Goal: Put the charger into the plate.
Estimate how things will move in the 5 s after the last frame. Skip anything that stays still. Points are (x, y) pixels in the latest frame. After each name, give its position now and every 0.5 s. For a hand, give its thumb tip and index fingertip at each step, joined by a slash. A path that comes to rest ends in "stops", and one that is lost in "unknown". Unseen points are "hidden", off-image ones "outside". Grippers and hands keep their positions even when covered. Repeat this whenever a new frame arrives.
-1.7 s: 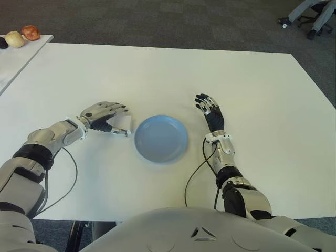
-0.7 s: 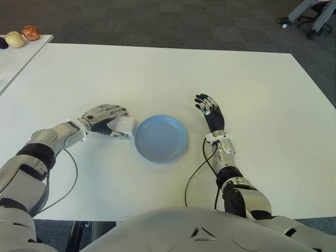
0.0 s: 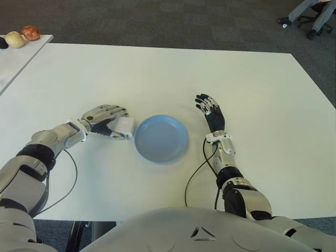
white charger: (124, 127) (124, 127) (124, 126) (125, 124) (125, 124) (126, 123) (126, 118) (126, 97) (127, 94) (128, 91) (140, 99)
left robot hand: (125, 138)/(129, 114) (125, 138)/(128, 115) (126, 138)/(126, 115) (128, 135)/(122, 113) (128, 134)/(123, 112) (128, 134)/(123, 111) (128, 129)/(123, 105) (129, 110)/(122, 84) (129, 106)/(123, 80) (130, 103)/(122, 77) (142, 111)/(135, 86)

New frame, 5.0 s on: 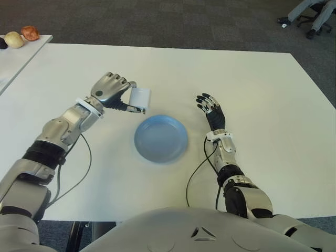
white charger: (140, 99) (149, 111) (153, 117) (156, 121) (159, 126) (161, 133) (161, 136) stops
left robot hand: (142, 111)/(135, 86) (149, 122)/(147, 97) (153, 127)/(152, 102) (156, 132)/(156, 107) (158, 137)/(159, 112) (157, 142)/(164, 117) (155, 149)/(170, 123) (157, 151)/(168, 126) (157, 149)/(168, 123) (153, 136)/(162, 108) (139, 115)/(139, 86)

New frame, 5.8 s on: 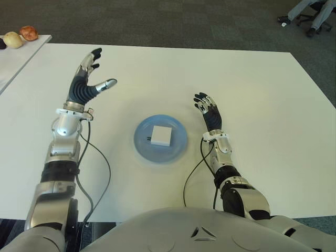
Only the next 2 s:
left robot hand: (117, 81)/(101, 49) (121, 95)/(106, 70) (126, 109)/(111, 90) (130, 120)/(116, 106) (131, 120)/(116, 106)

